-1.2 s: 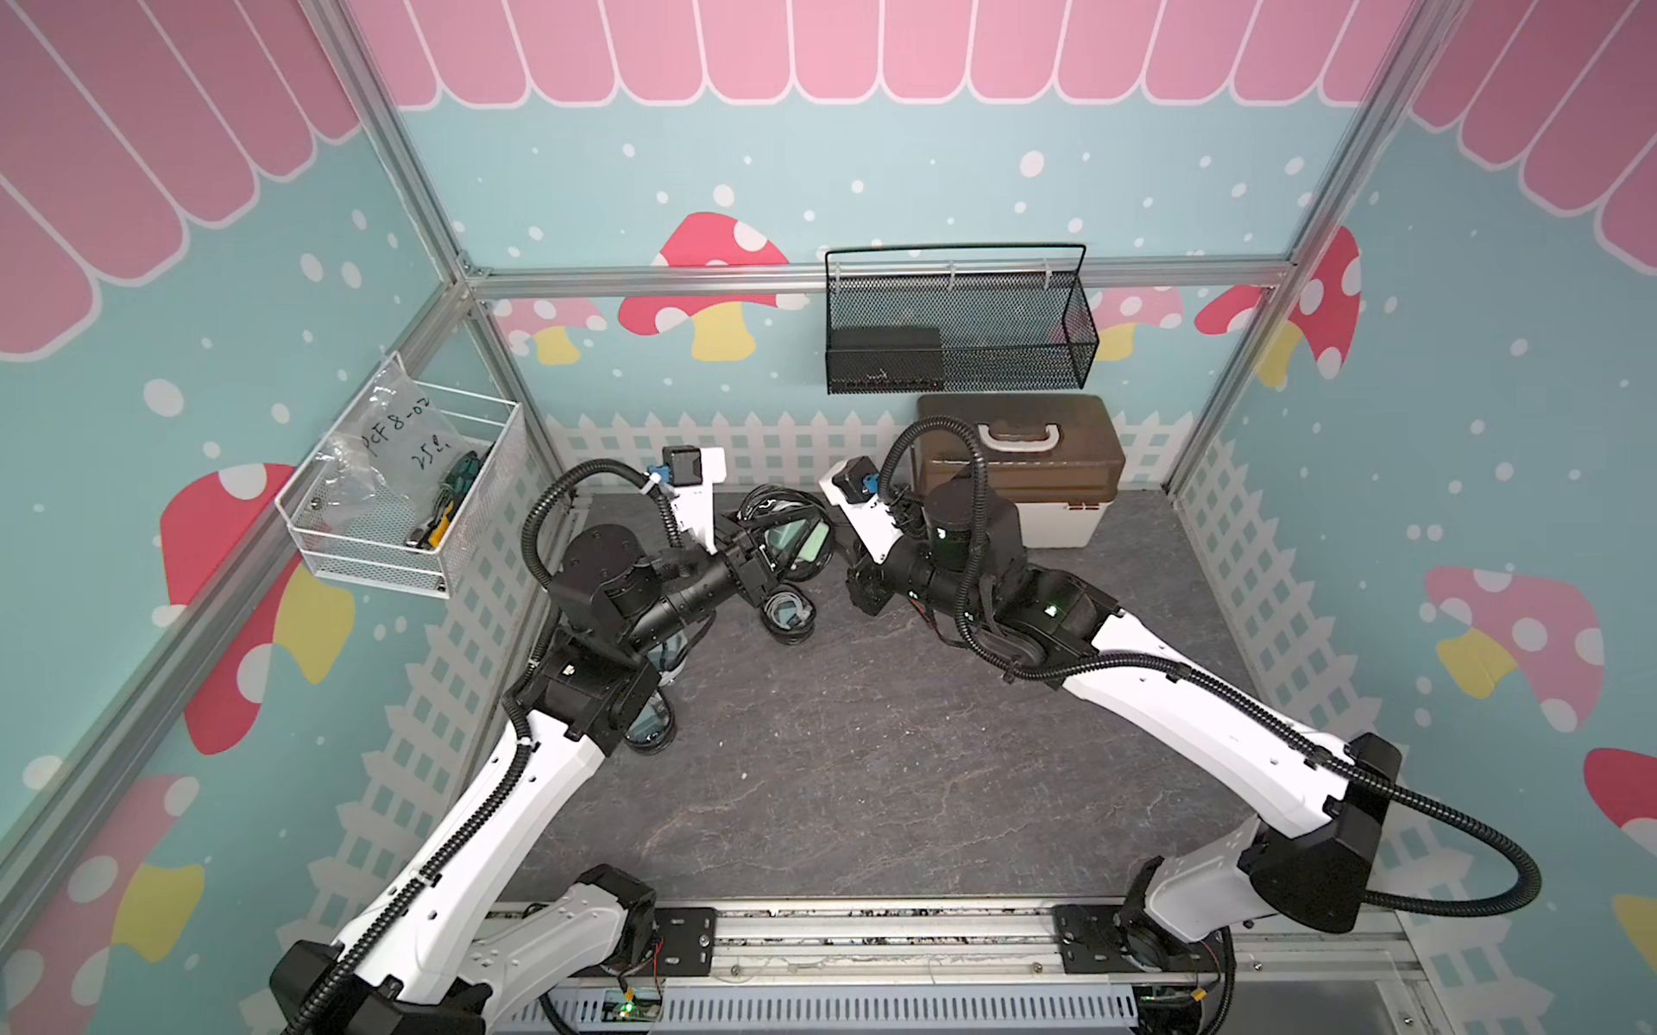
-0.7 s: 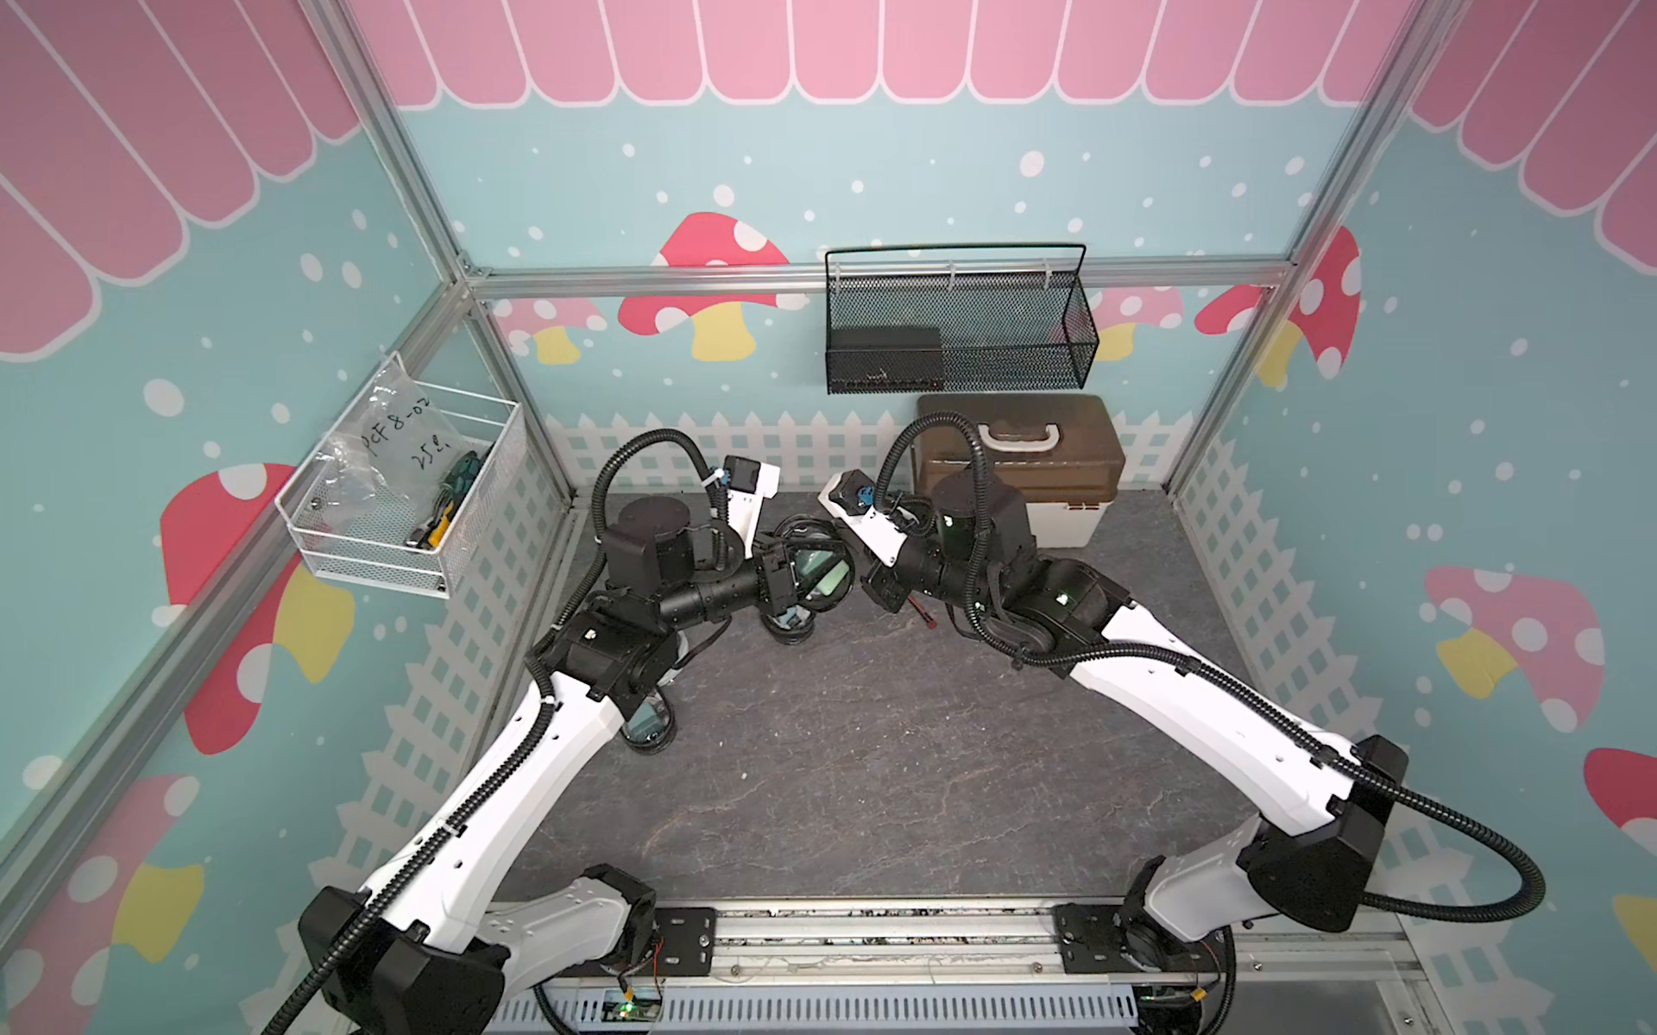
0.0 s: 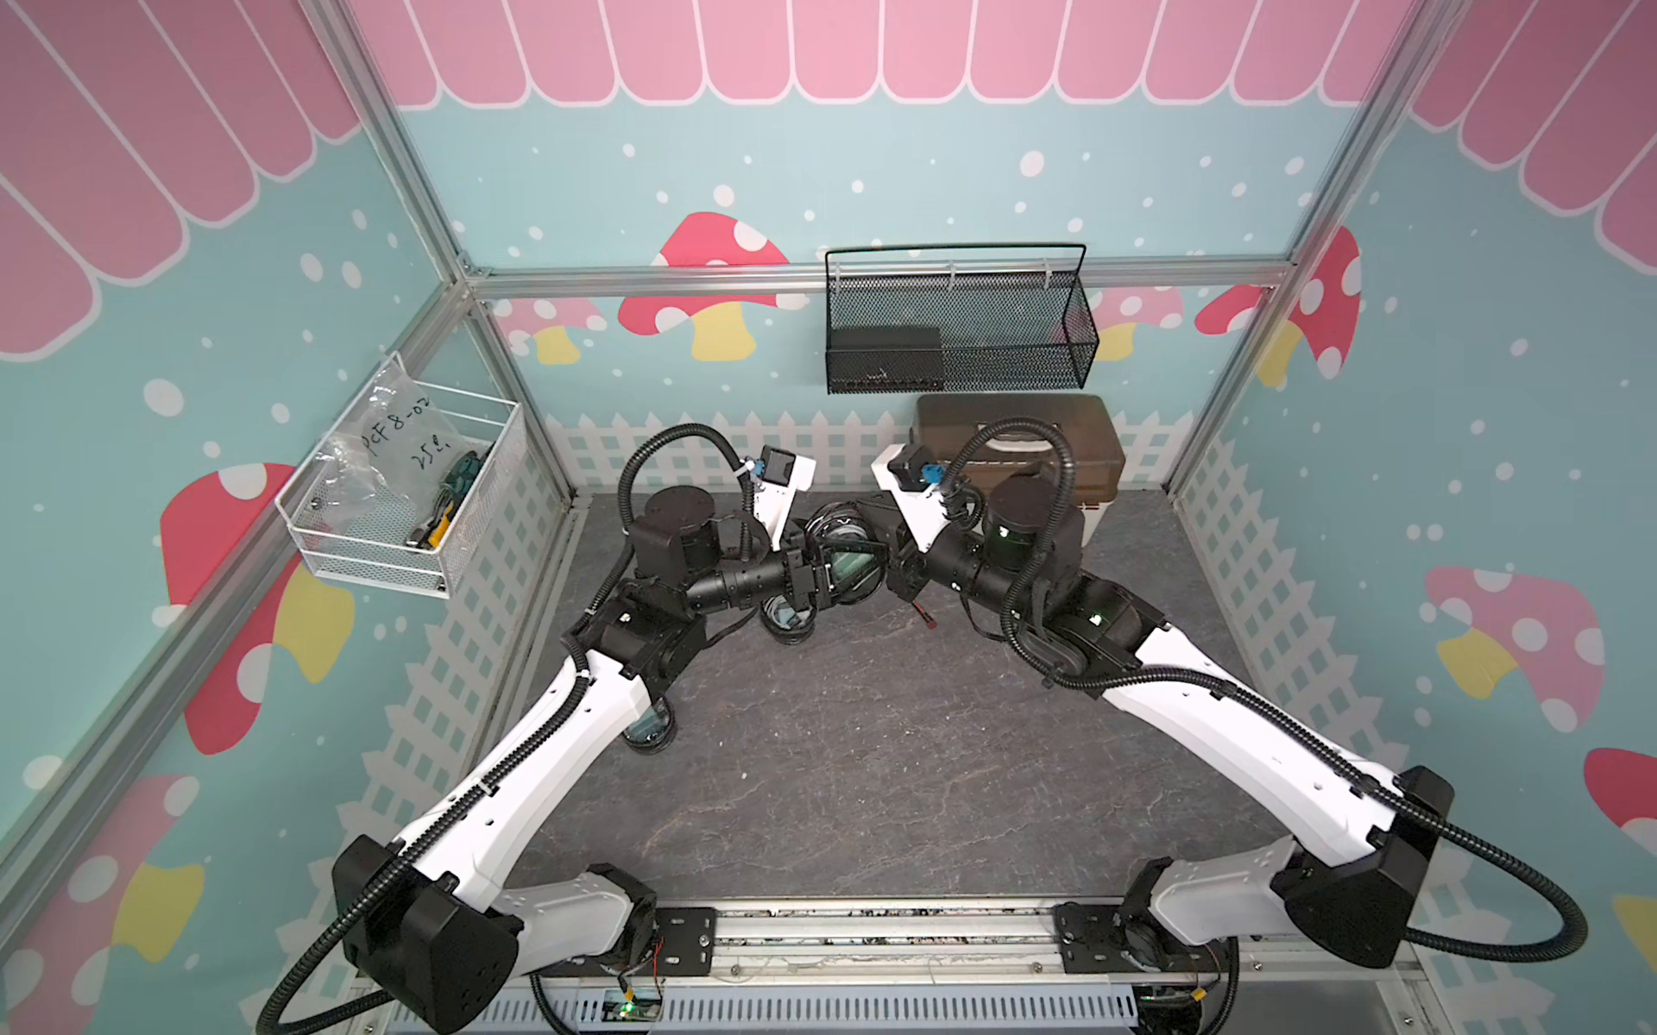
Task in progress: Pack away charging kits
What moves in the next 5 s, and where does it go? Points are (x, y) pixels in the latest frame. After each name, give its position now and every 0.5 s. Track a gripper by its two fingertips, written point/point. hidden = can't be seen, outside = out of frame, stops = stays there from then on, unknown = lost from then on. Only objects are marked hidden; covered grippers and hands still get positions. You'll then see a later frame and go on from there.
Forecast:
round black-rimmed pouch with green charger: (844, 554) (843, 505) (835, 485) (825, 483) (811, 510) (808, 557) (828, 580) (848, 598) (873, 699) (891, 730) (898, 743)
robot's left gripper: (861, 535)/(885, 553) (868, 474)/(877, 506) (851, 465)/(856, 496) (841, 460)/(844, 468) (822, 502)/(830, 508) (811, 562)/(822, 568) (845, 592)/(858, 596) (853, 594)/(867, 598) (870, 697)/(884, 694) (848, 731)/(904, 711) (572, 655)/(628, 607)
robot's right gripper: (852, 509)/(854, 507) (875, 465)/(877, 464) (862, 452)/(863, 452) (861, 453)/(862, 453) (851, 477)/(852, 476) (846, 521)/(847, 519) (875, 541)/(875, 539) (875, 551)/(876, 549) (953, 557)/(1019, 523) (1098, 659)/(1171, 669) (1077, 638)/(1144, 642)

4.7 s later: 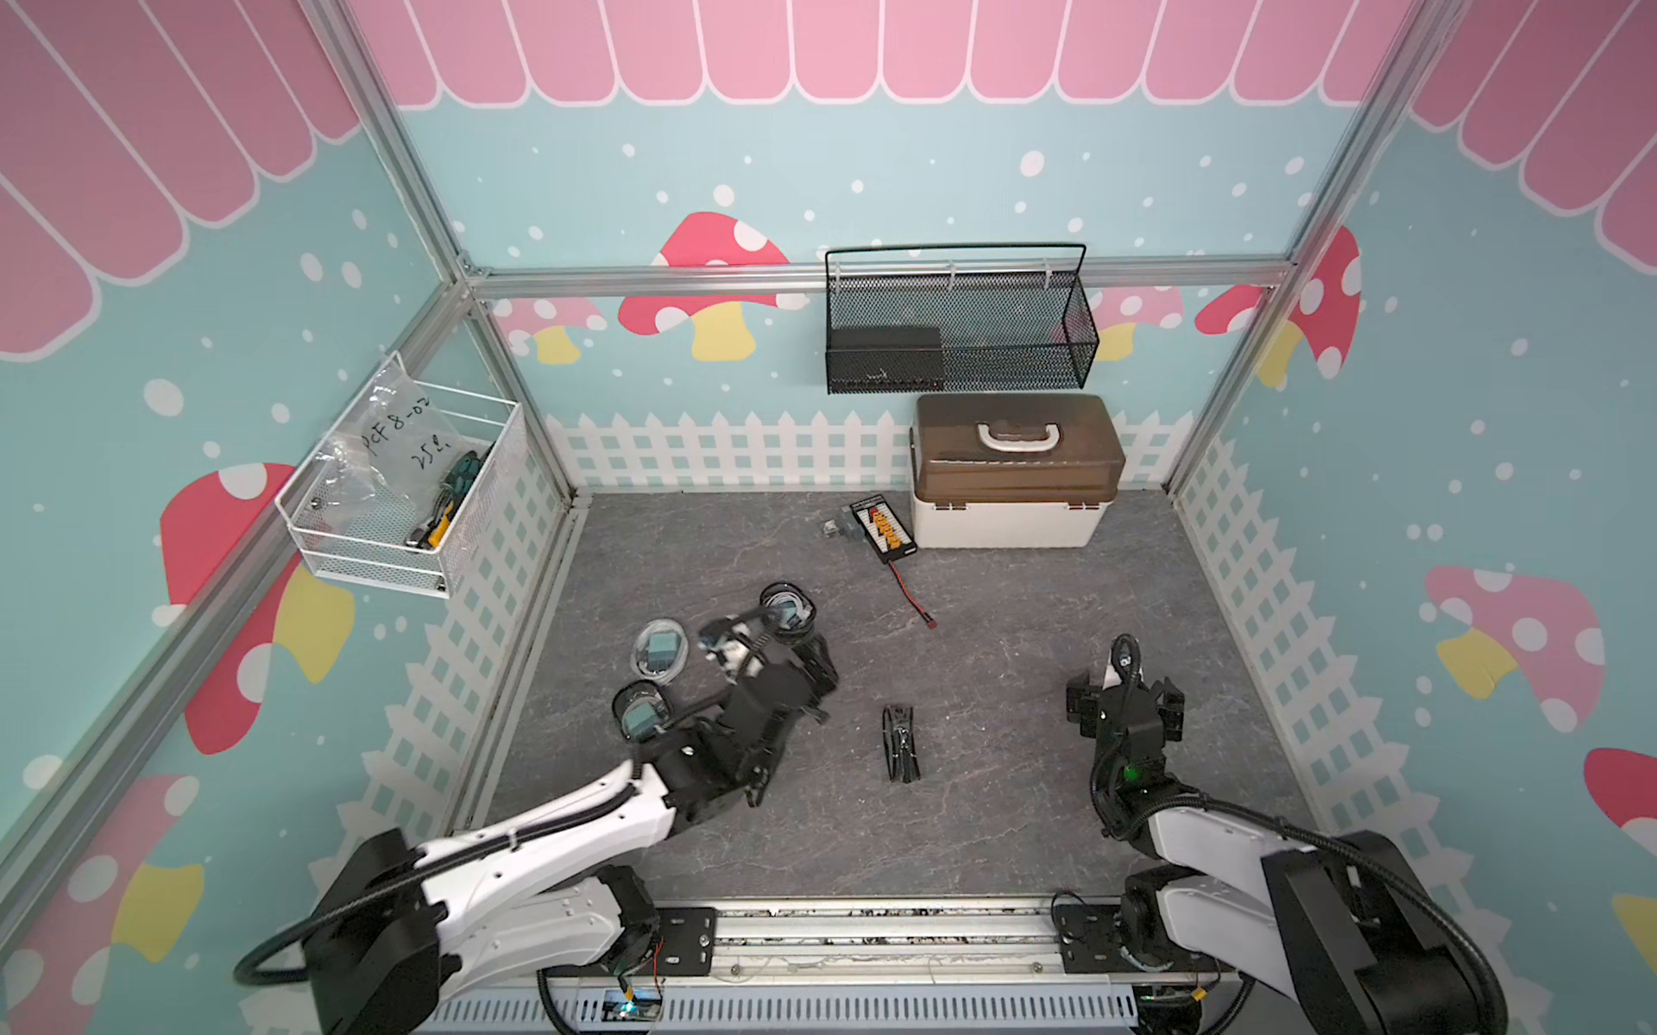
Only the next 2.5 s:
round black-rimmed pouch with green charger: (898, 743) (898, 743) (898, 743) (893, 746) (865, 763) (860, 766)
robot's left gripper: (765, 671)/(818, 639) (554, 711)/(614, 669) (579, 653)/(640, 623) (582, 646)/(643, 618) (600, 627)/(662, 606) (638, 610)/(699, 605)
robot's right gripper: (1088, 674)/(1159, 682) (1086, 629)/(1154, 636) (1016, 613)/(1089, 603) (937, 716)/(1001, 697) (947, 628)/(1015, 623) (1082, 643)/(1150, 645)

